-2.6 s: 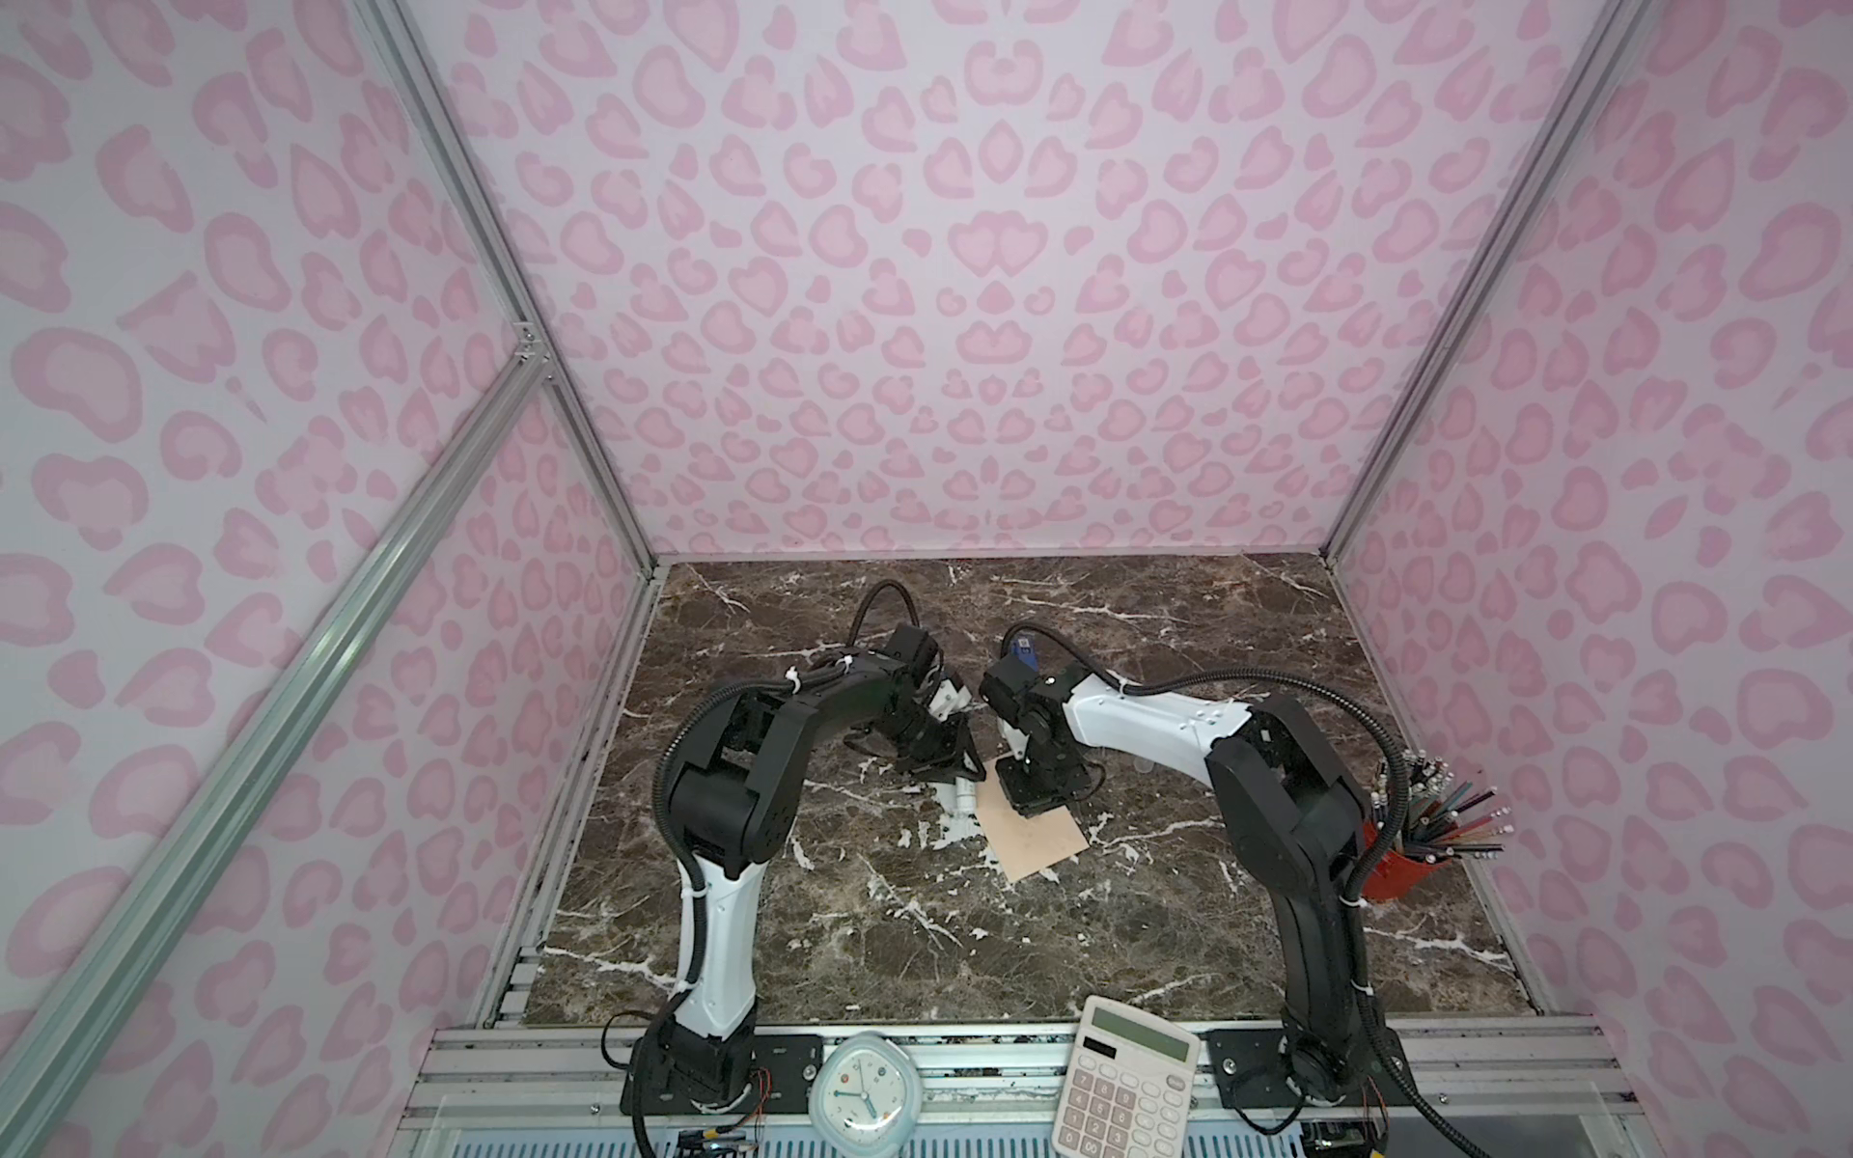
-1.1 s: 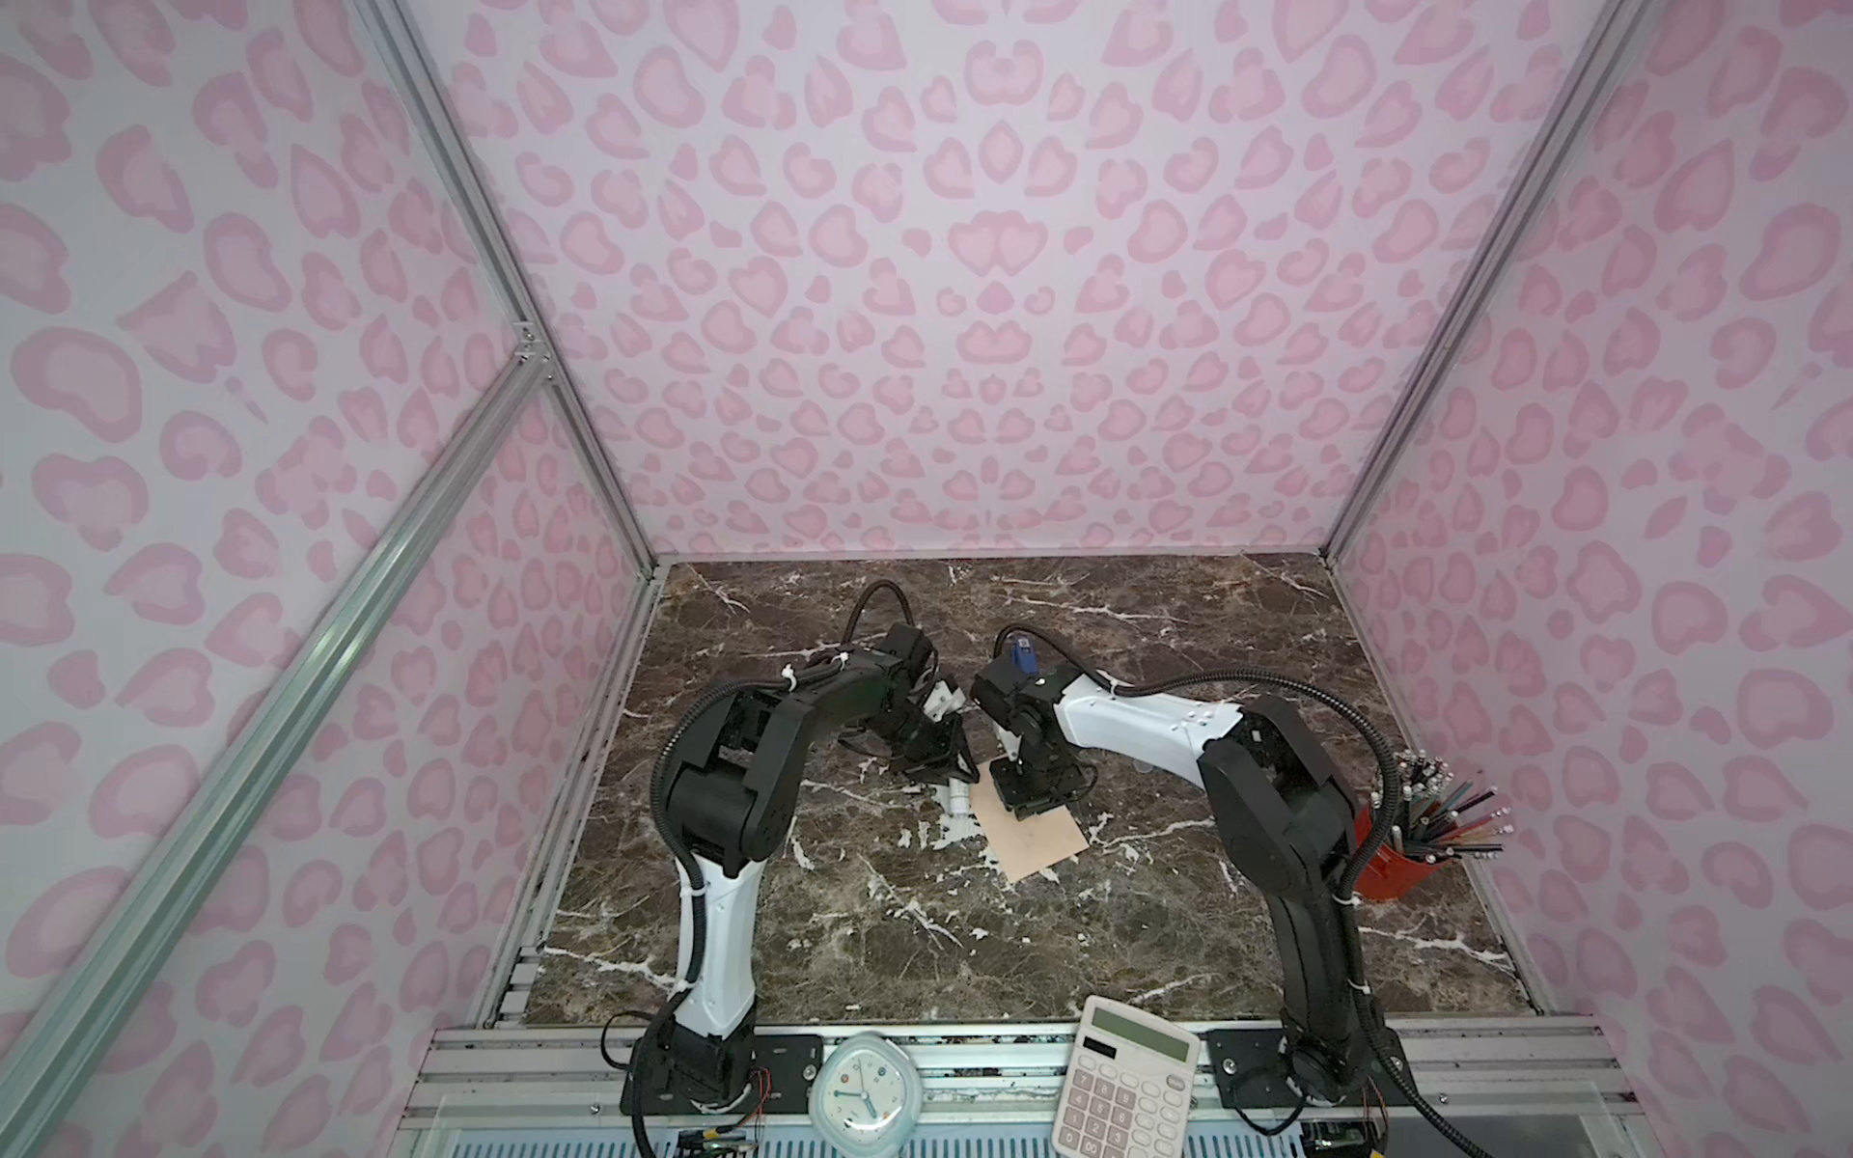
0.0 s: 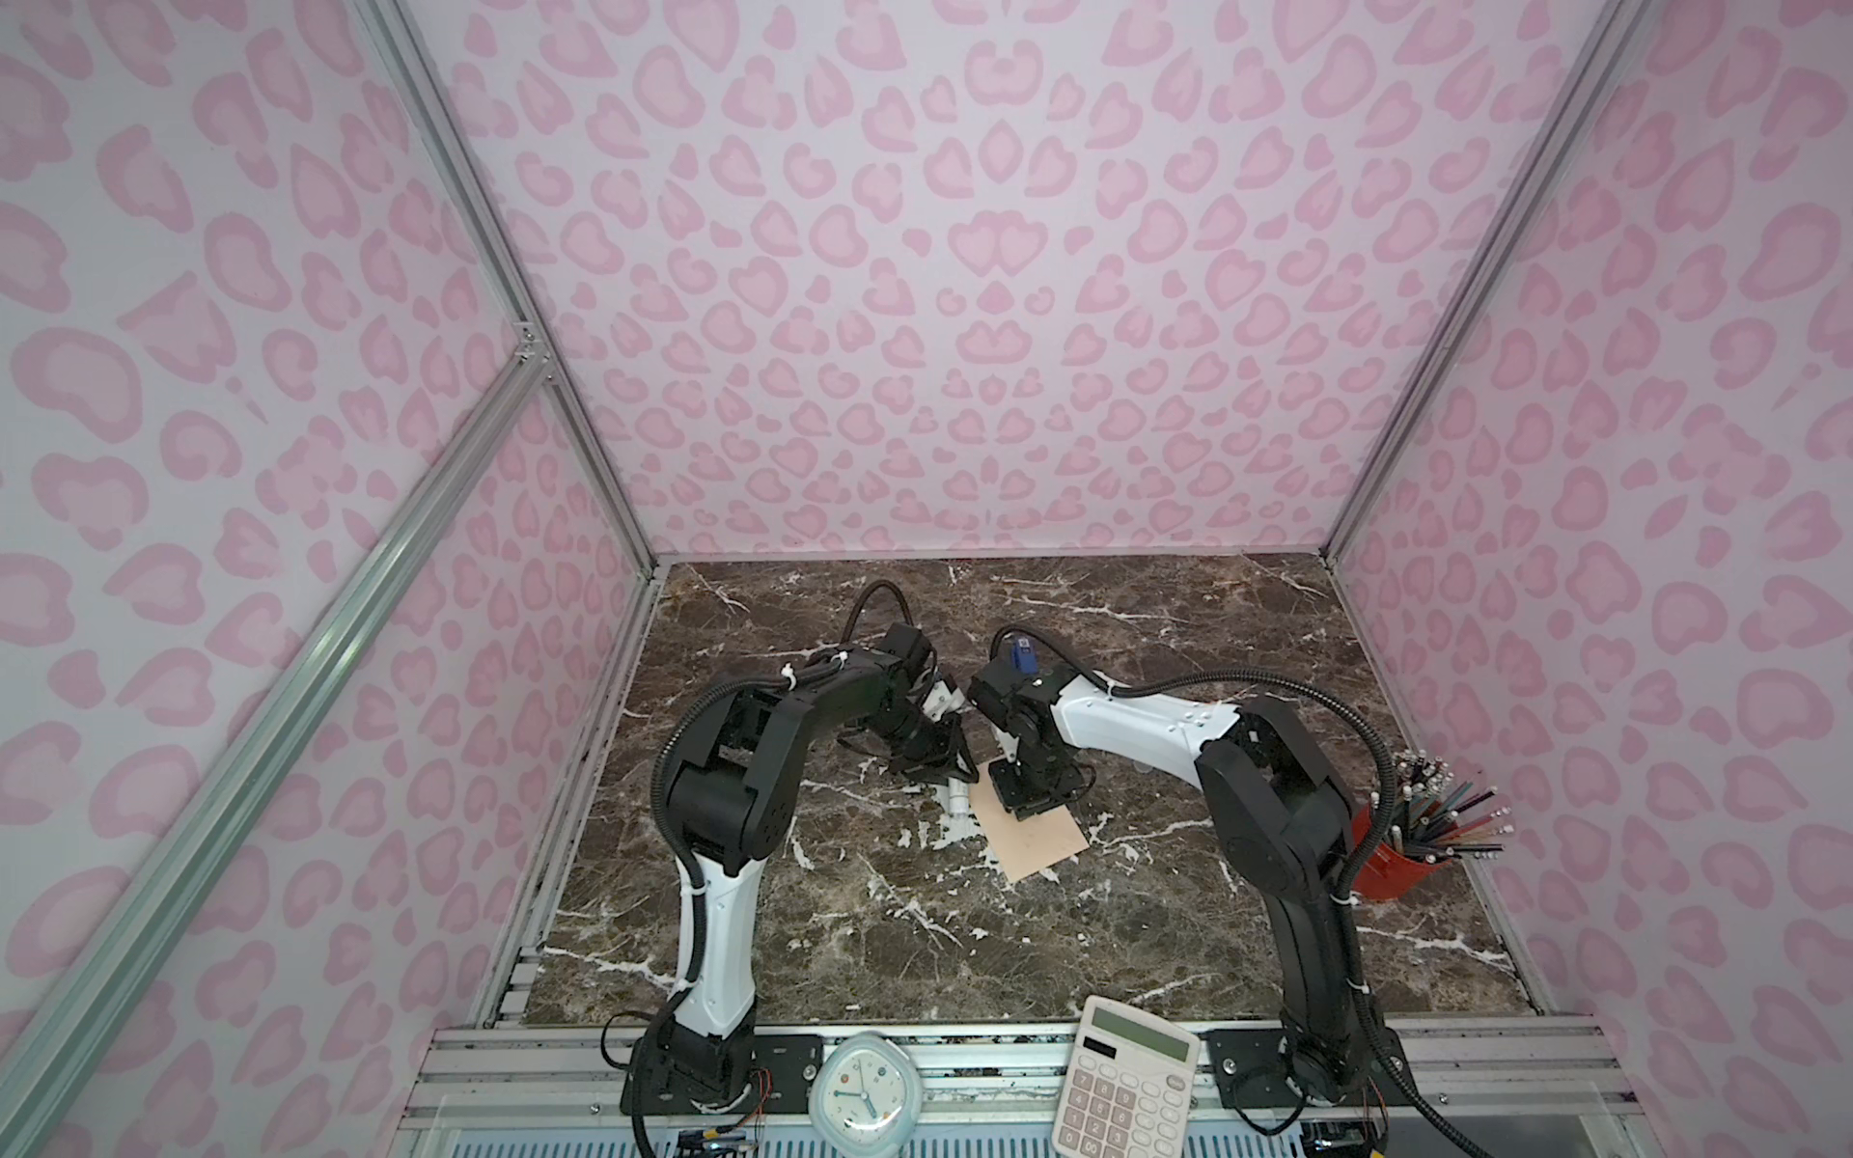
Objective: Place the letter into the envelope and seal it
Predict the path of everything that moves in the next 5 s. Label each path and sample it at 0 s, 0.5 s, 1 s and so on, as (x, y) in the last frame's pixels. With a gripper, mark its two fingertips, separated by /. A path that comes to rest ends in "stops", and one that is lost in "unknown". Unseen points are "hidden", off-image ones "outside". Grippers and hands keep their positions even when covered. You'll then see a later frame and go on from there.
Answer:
white glue stick: (955, 785) (955, 785) (961, 758) (963, 715) (965, 663) (975, 654) (983, 673) (990, 675) (993, 673) (993, 667) (983, 656)
robot's left gripper: (964, 783)/(977, 779) (963, 783)/(977, 780) (963, 782)/(977, 778) (976, 718)/(989, 717) (976, 647)/(988, 651) (997, 643)/(1004, 651) (1006, 665)/(1011, 674) (1016, 667)/(1020, 675) (1019, 670)/(1023, 679) (1019, 668)/(1025, 676) (1005, 649)/(1017, 655)
robot's right gripper: (1021, 828)/(1038, 822) (1015, 819)/(1036, 812) (1023, 799)/(1045, 794) (1034, 750)/(1058, 745) (1025, 716)/(1041, 703) (1000, 740)/(1014, 712) (996, 733)/(1013, 705) (986, 725)/(999, 700) (995, 722)/(999, 712) (987, 720)/(993, 711) (984, 702)/(997, 694)

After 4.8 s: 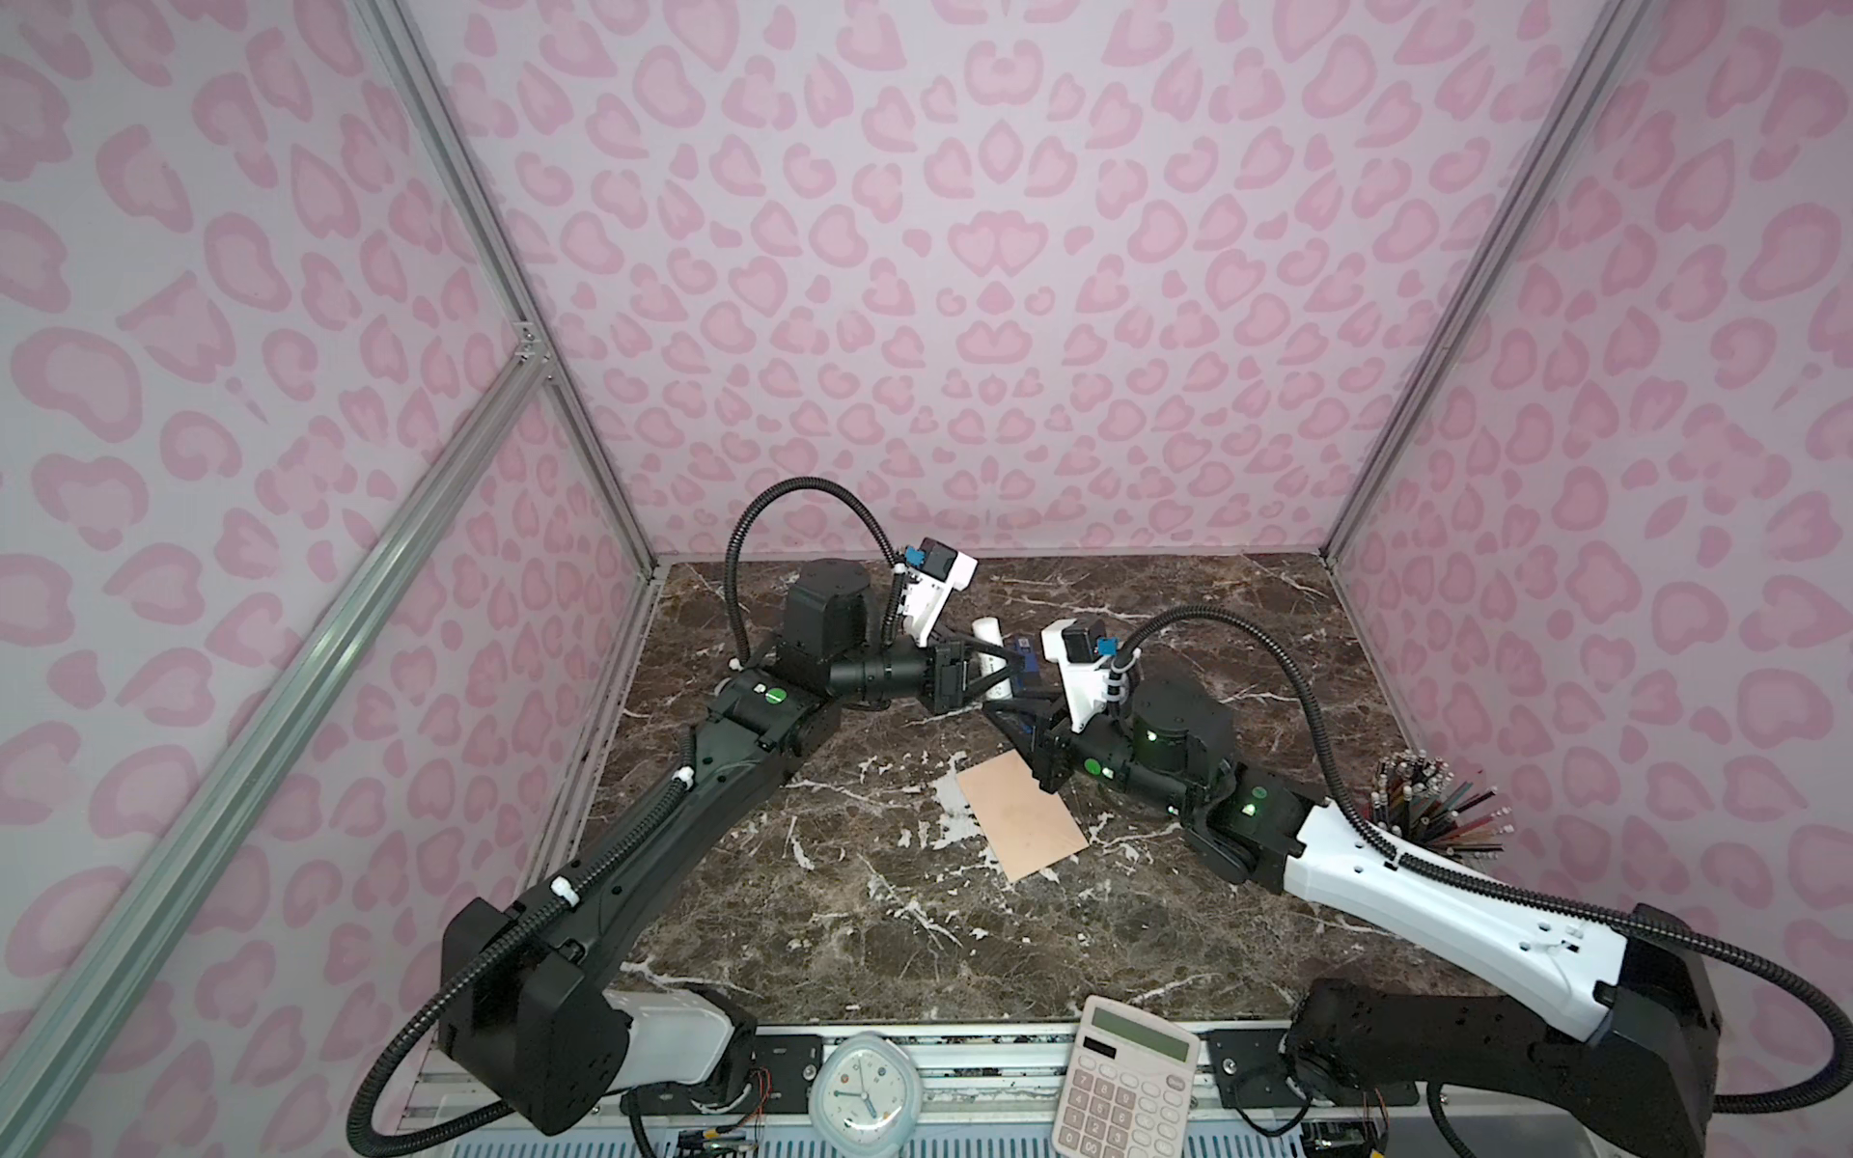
white glue stick: (993, 663) (969, 646) (963, 636) (984, 668) (994, 674) (998, 669) (1002, 664) (1002, 658) (989, 646) (977, 635) (997, 661)
robot's left gripper: (1012, 654)/(1022, 661) (998, 644)/(1011, 649) (986, 622)/(997, 628) (1007, 659)/(1011, 668) (1018, 667)/(1021, 677) (1020, 665)/(1023, 676) (1022, 654)/(1027, 664) (1023, 644)/(1034, 653) (1024, 643)/(1036, 650) (993, 618)/(1004, 626) (1021, 655)/(1026, 666)
robot's right gripper: (984, 706)/(995, 698) (981, 707)/(1003, 694) (1020, 732)/(1042, 707) (994, 730)/(1009, 699) (992, 725)/(1001, 703) (994, 720)/(1000, 706) (996, 707)/(1004, 696) (1000, 700)/(1015, 690) (1007, 702)/(1023, 693) (1025, 730)/(1052, 700) (1006, 735)/(1019, 701)

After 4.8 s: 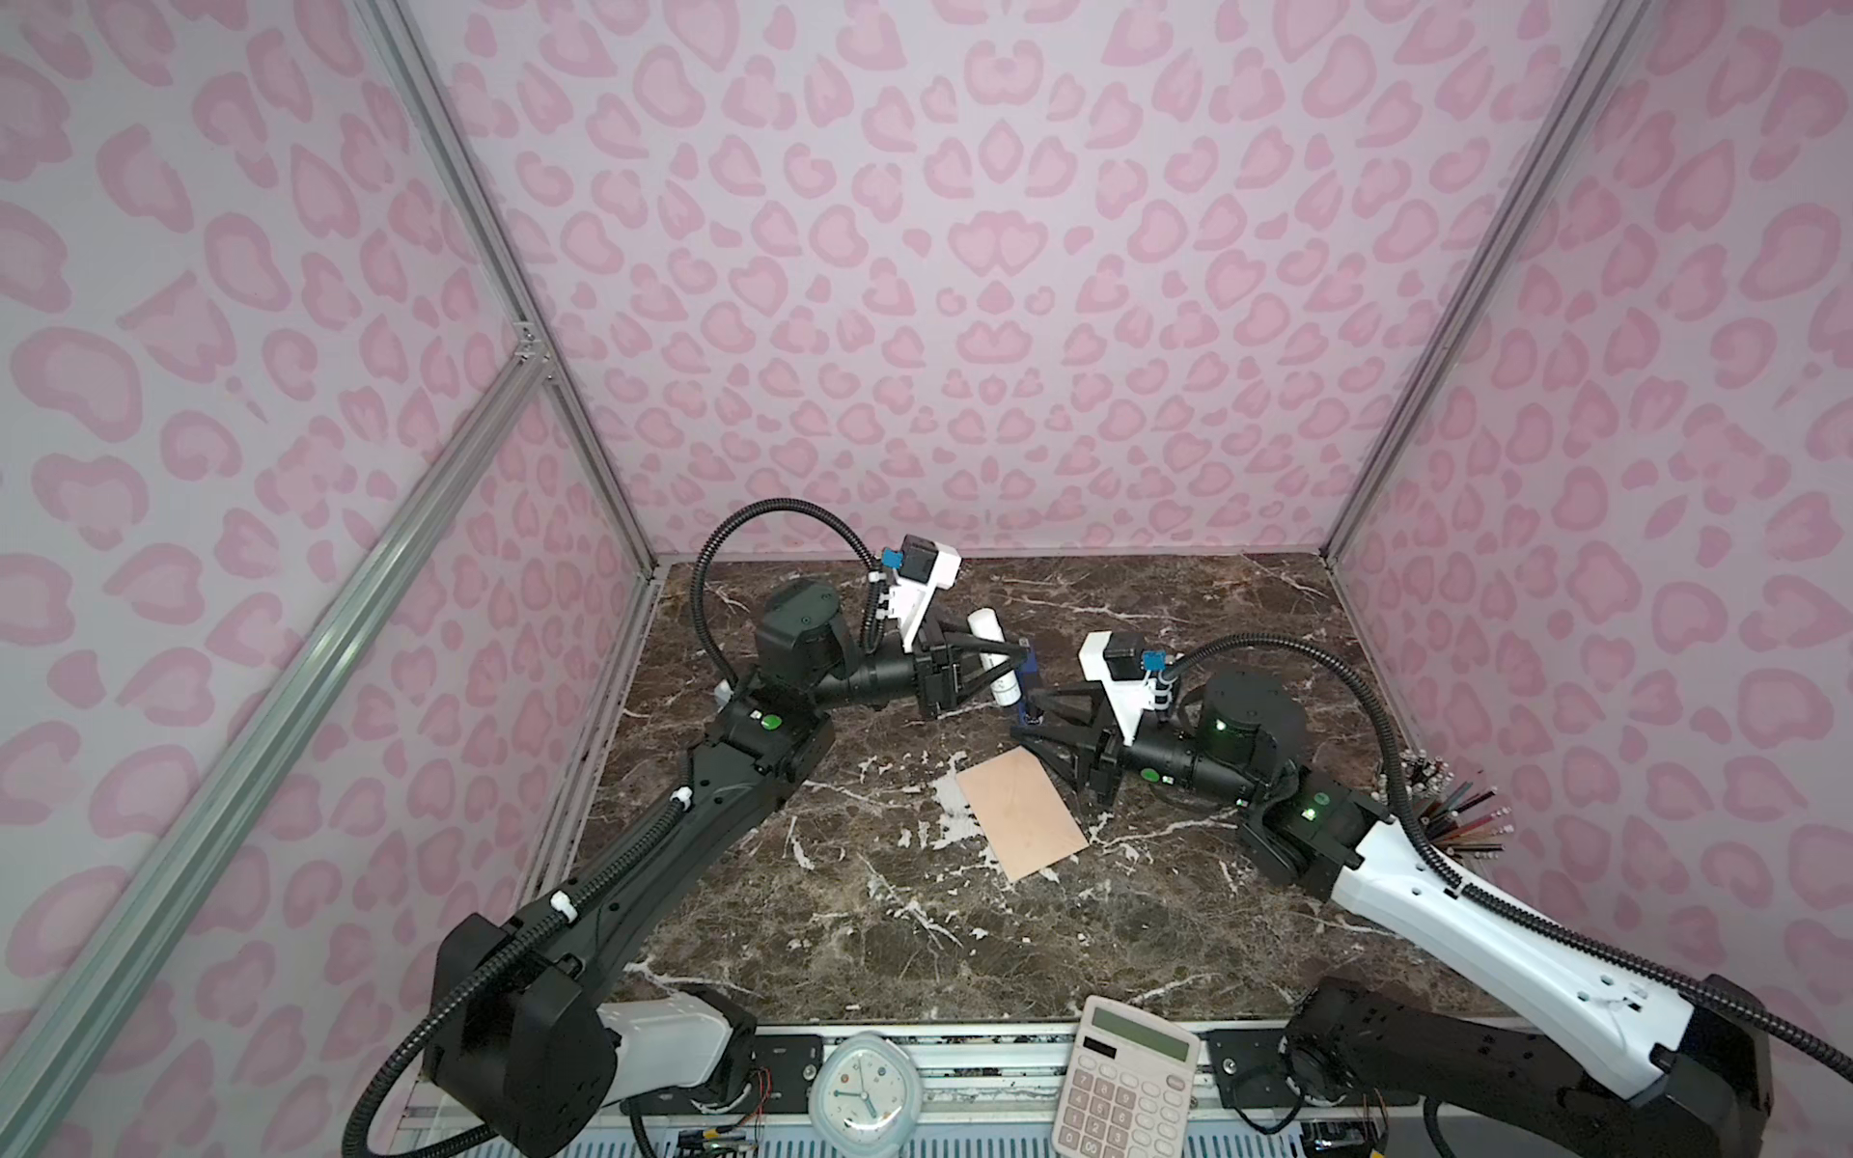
robot's left gripper: (1017, 643)/(1023, 654) (1025, 659)/(1028, 670) (1028, 665)/(1031, 677) (1029, 661)/(1033, 673) (1016, 643)/(1027, 655) (1022, 635)/(1035, 646) (996, 607)/(1011, 615) (979, 597)/(990, 605) (1017, 637)/(1020, 648) stops
robot's right gripper: (1012, 729)/(1029, 697) (1003, 732)/(1014, 700) (1000, 727)/(1007, 705) (1003, 716)/(1008, 702) (997, 701)/(1008, 690) (1002, 695)/(1018, 687) (1012, 713)/(1044, 691) (1035, 708)/(1063, 679) (1005, 716)/(1020, 684) (998, 713)/(1006, 690) (997, 710)/(1004, 692)

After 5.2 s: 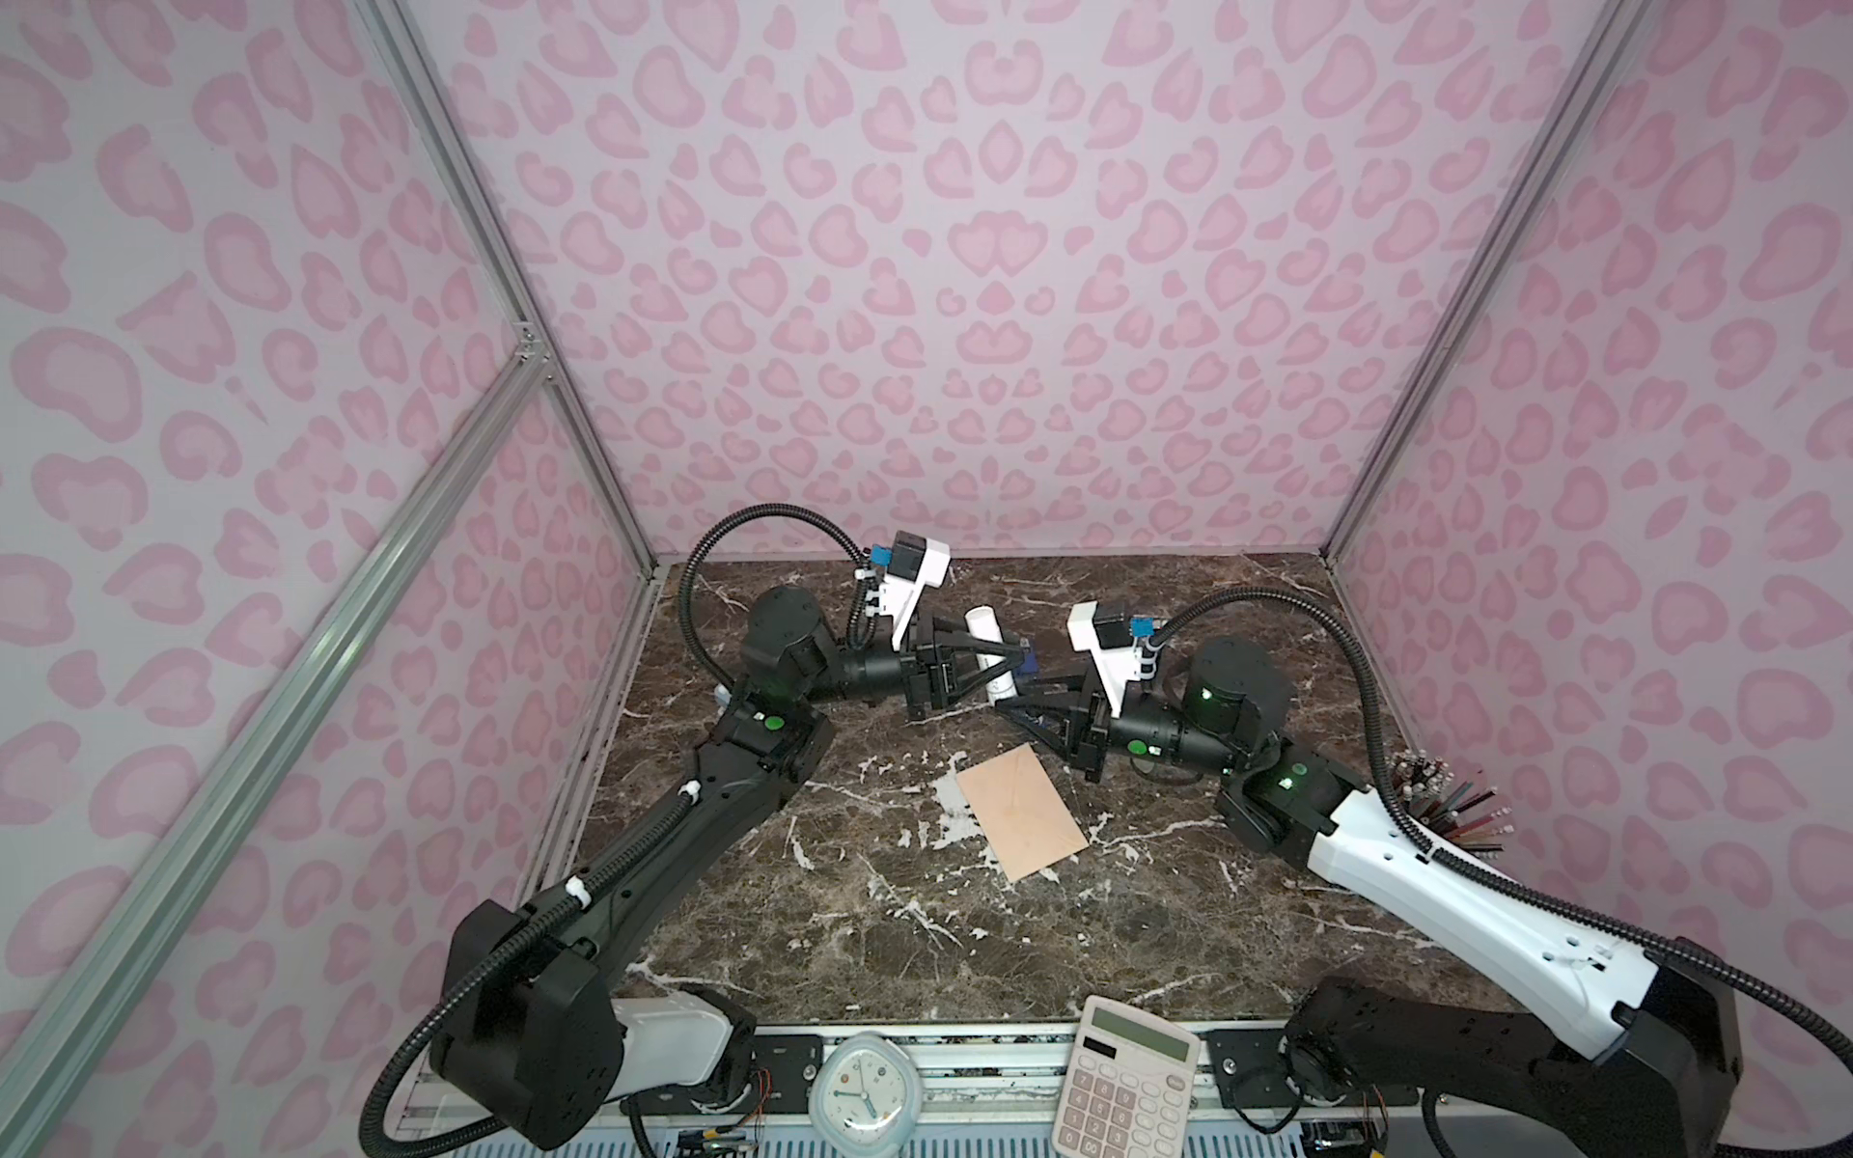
white glue stick: (993, 654) (990, 646) (990, 640) (964, 624) (981, 633) (994, 646) (996, 644) (994, 639) (990, 636) (984, 632) (967, 613)
robot's left gripper: (1020, 644)/(1023, 656) (1013, 629)/(1022, 641) (1005, 615)/(1017, 626) (963, 591)/(976, 600) (1008, 622)/(1014, 632) (1019, 632)/(1021, 642) (1022, 633)/(1024, 643) (1021, 624)/(1024, 636) (1008, 615)/(1018, 626) (1004, 619)/(1015, 629) (979, 593)/(993, 599)
robot's right gripper: (996, 703)/(1002, 690) (987, 690)/(998, 678) (988, 679)/(1004, 669) (1024, 687)/(1046, 664) (1007, 700)/(1024, 669) (996, 703)/(1006, 675) (995, 693)/(1001, 676) (994, 682)/(1001, 670) (985, 677)/(997, 666) (985, 682)/(1001, 671) (1023, 705)/(1061, 679)

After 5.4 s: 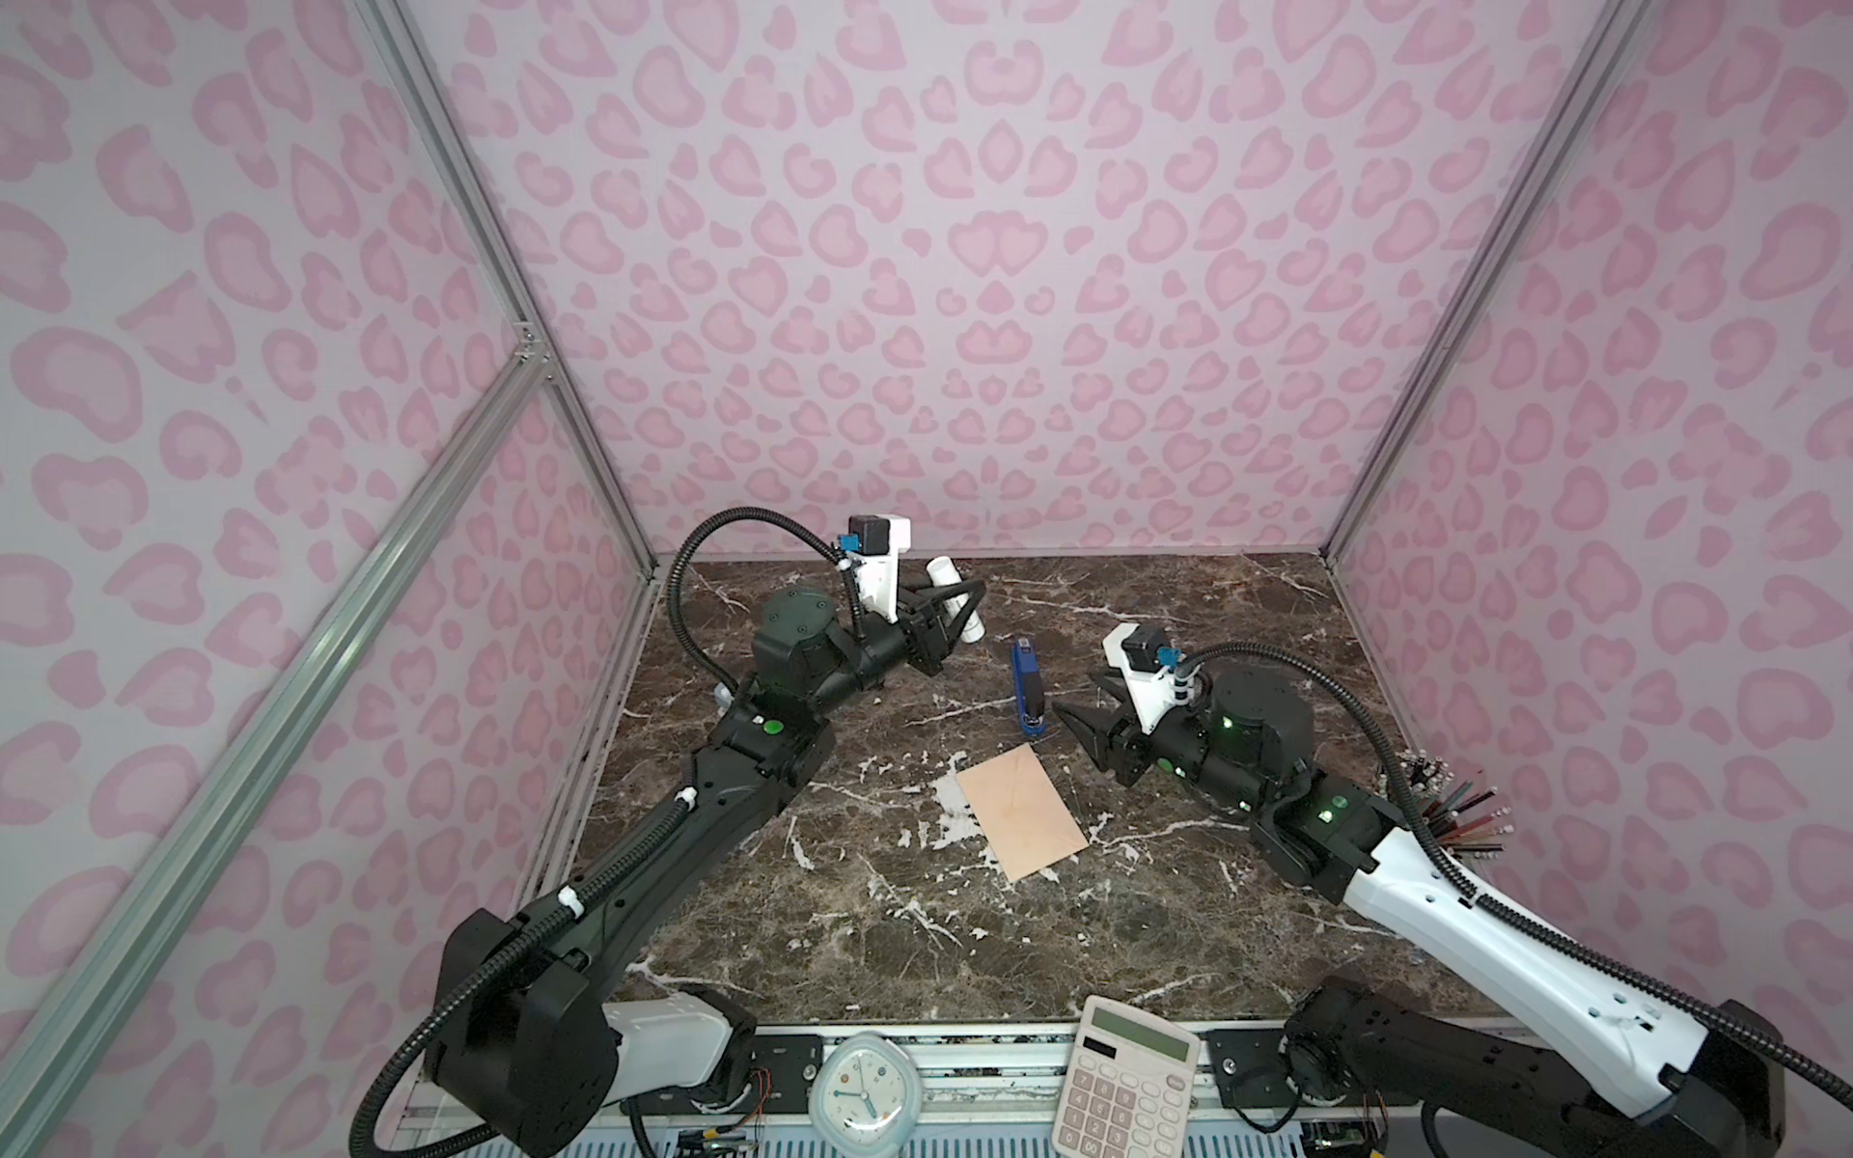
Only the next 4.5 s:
white glue stick: (955, 599) (961, 603) (982, 613) (999, 624) (1007, 626) (1007, 628) (1005, 631) (1004, 631) (981, 612) (990, 611)
robot's left gripper: (968, 579)/(982, 585) (980, 582)/(990, 589) (1009, 595)/(1014, 604) (1023, 610)/(1027, 620) (1033, 615)/(1035, 626) (1034, 615)/(1037, 626) (1025, 614)/(1032, 626) (1025, 614)/(1036, 625) (998, 594)/(1010, 603) (1018, 595)/(1022, 606)
robot's right gripper: (1053, 705)/(1086, 674) (1035, 688)/(1059, 656) (1017, 683)/(1033, 653) (1002, 683)/(1012, 656) (999, 680)/(1005, 661) (1002, 676)/(1006, 663) (988, 675)/(999, 663) (996, 675)/(1013, 663) (1023, 691)/(1056, 662) (1011, 689)/(1031, 656)

